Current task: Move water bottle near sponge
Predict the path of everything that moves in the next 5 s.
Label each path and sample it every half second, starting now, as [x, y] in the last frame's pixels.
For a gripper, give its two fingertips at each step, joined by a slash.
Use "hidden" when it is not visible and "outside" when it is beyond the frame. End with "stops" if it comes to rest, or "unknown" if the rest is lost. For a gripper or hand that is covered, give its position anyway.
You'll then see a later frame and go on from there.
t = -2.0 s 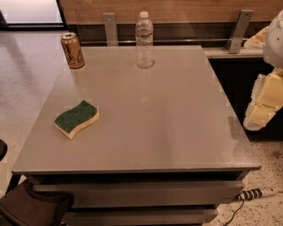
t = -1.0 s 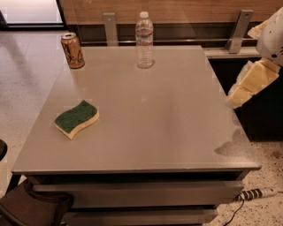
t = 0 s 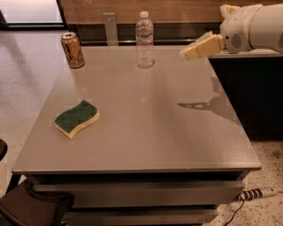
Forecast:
robot gripper with yellow fingers: [182, 55]/[222, 7] [171, 45]/[214, 2] [171, 44]/[213, 4] [164, 41]/[203, 8] [157, 41]/[194, 13] [150, 44]/[183, 21] [144, 45]/[176, 24] [139, 44]/[166, 26] [134, 43]/[157, 27] [135, 42]/[153, 29] [136, 40]/[150, 30]

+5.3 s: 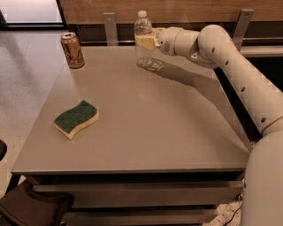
clear plastic water bottle: [144, 41] [144, 42] [144, 42] [142, 46] [134, 59] [126, 71] [119, 79] [115, 85] [114, 90] stops
robot gripper with yellow fingers: [137, 39]/[148, 31] [136, 41]/[148, 31] [136, 42]/[149, 30] [132, 47]/[147, 34] [124, 59]/[140, 45] [116, 71]/[133, 55] [109, 79]/[127, 64] [104, 85]/[123, 71] [102, 90]/[121, 76] [101, 92]/[120, 77] [98, 99]/[126, 75]

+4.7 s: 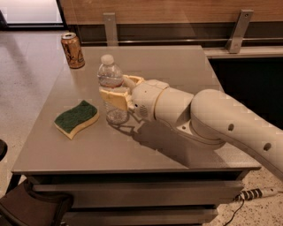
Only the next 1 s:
robot gripper with yellow fingers: [101, 93]/[120, 78] [96, 102]/[130, 74] [90, 110]/[139, 70]

